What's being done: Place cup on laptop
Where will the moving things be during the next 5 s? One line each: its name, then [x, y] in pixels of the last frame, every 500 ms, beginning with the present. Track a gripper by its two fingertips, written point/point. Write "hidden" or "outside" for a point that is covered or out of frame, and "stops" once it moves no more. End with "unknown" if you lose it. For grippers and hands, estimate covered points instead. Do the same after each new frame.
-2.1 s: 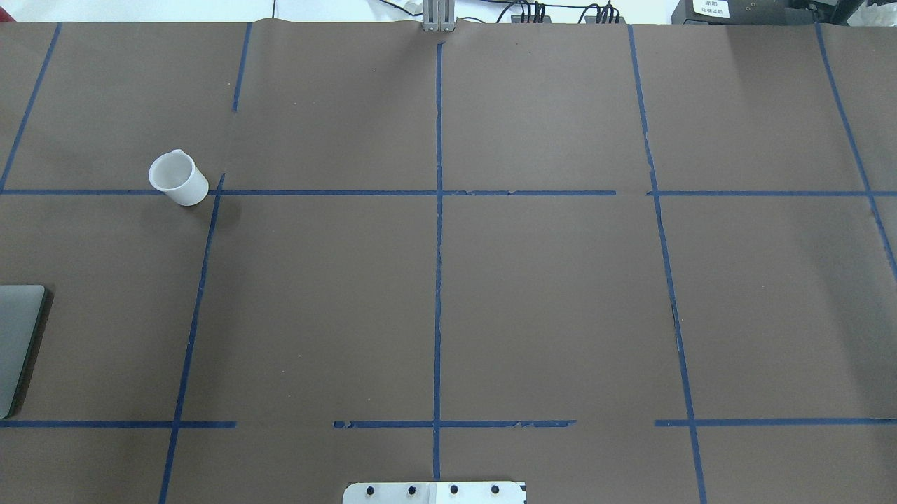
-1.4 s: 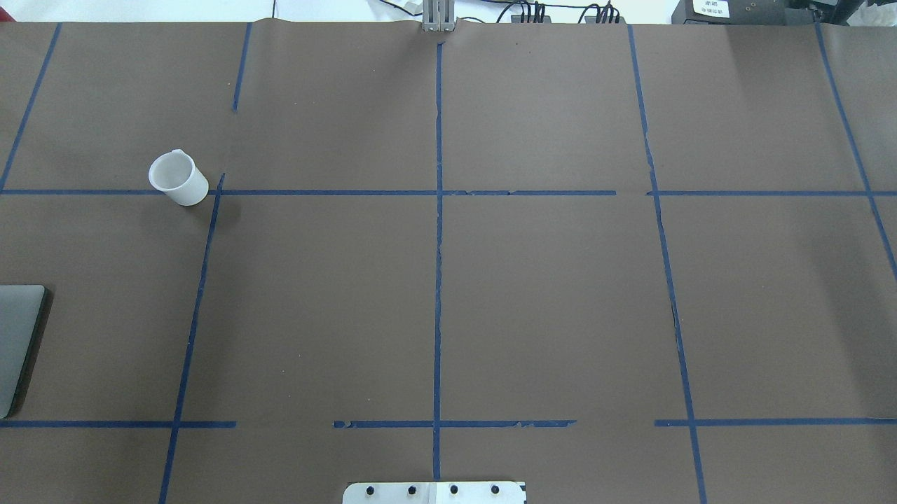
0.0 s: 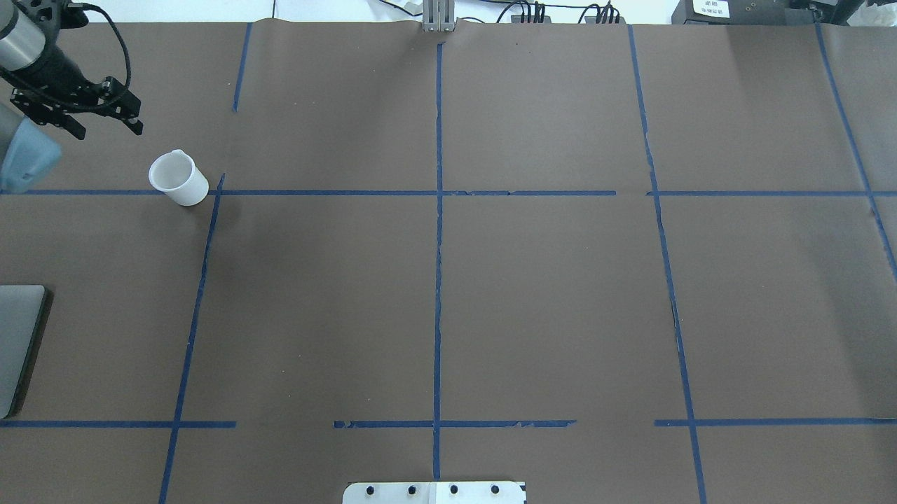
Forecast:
white cup: [178, 178] [178, 178] [178, 178] [178, 178] [178, 176] [109, 192] hidden hidden hidden hidden hidden
robot's left gripper: [83, 137]/[136, 133] [134, 138]/[182, 126] [161, 162]/[208, 152] [168, 165]/[206, 157] [181, 154]/[190, 153] [121, 161]/[129, 159] outside outside outside outside outside

